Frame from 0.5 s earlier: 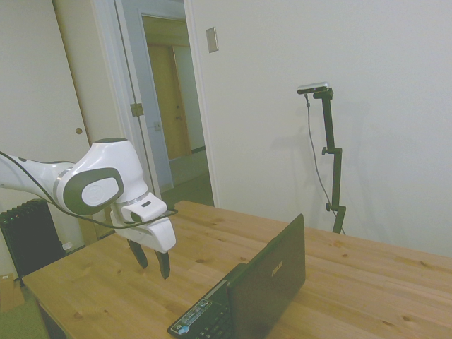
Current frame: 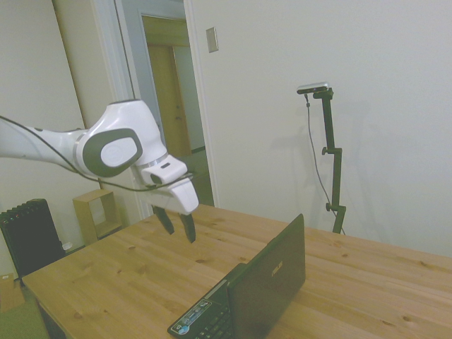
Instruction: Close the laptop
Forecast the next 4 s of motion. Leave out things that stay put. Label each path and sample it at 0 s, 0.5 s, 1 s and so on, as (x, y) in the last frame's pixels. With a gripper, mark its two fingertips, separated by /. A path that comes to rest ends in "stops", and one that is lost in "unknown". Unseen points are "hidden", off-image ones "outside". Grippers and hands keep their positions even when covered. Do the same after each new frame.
black laptop: (249, 301) (249, 301) (249, 301) (249, 301) (249, 301) (249, 301) (249, 301) (246, 299) (237, 295)
gripper: (190, 239)/(171, 231) (218, 197)/(198, 189) (276, 230)/(250, 213) (336, 273)/(302, 246) (340, 303)/(307, 272) (330, 291)/(306, 270) (314, 277)/(306, 270) (281, 261)/(281, 261) (251, 258)/(251, 258)

